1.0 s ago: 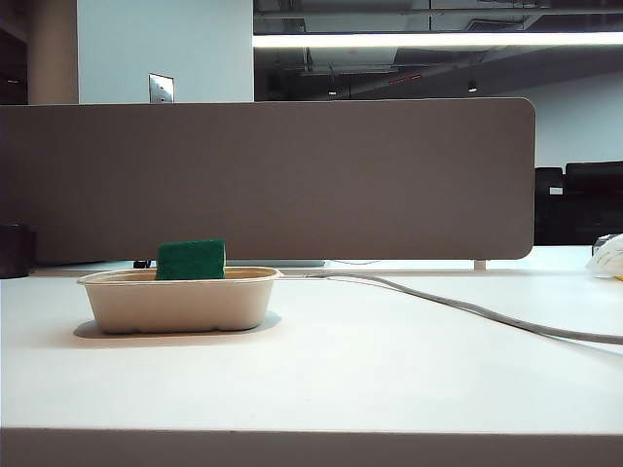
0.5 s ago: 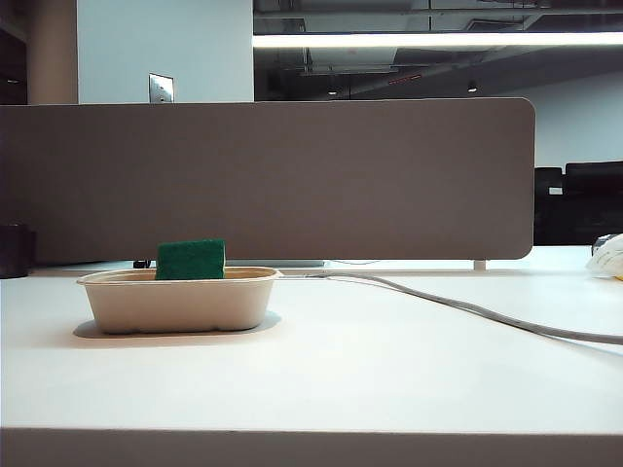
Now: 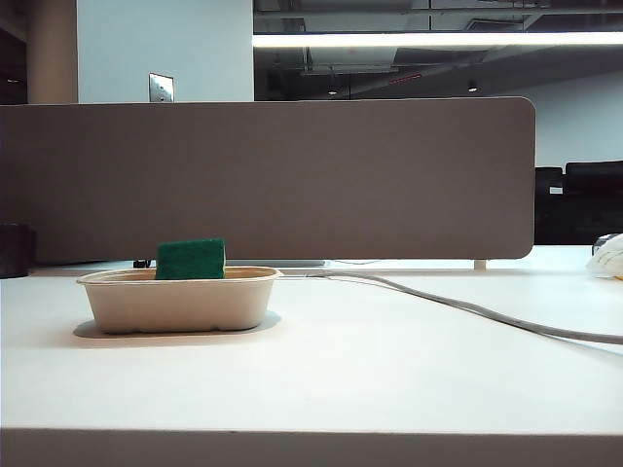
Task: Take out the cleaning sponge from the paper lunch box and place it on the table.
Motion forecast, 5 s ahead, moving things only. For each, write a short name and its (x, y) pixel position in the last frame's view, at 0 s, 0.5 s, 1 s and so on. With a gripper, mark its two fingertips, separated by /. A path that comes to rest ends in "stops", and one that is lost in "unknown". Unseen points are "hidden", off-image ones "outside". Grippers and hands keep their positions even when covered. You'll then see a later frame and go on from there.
yellow and green sponge: (191, 280) (191, 280) (191, 280) (191, 280) (191, 280) (185, 280) (165, 275) (217, 249) (360, 181) (498, 326) (498, 326)
beige paper lunch box: (179, 300) (179, 300) (179, 300) (179, 300) (179, 300) (176, 302) (163, 298) (169, 302) stops
robot's right gripper: outside outside (332, 26)/(354, 105) (230, 126)/(255, 199) (175, 204)/(222, 260) (173, 231)/(228, 277) (157, 276)/(191, 299) (175, 234)/(179, 237) (387, 167)/(393, 164) (394, 32)/(398, 32) outside

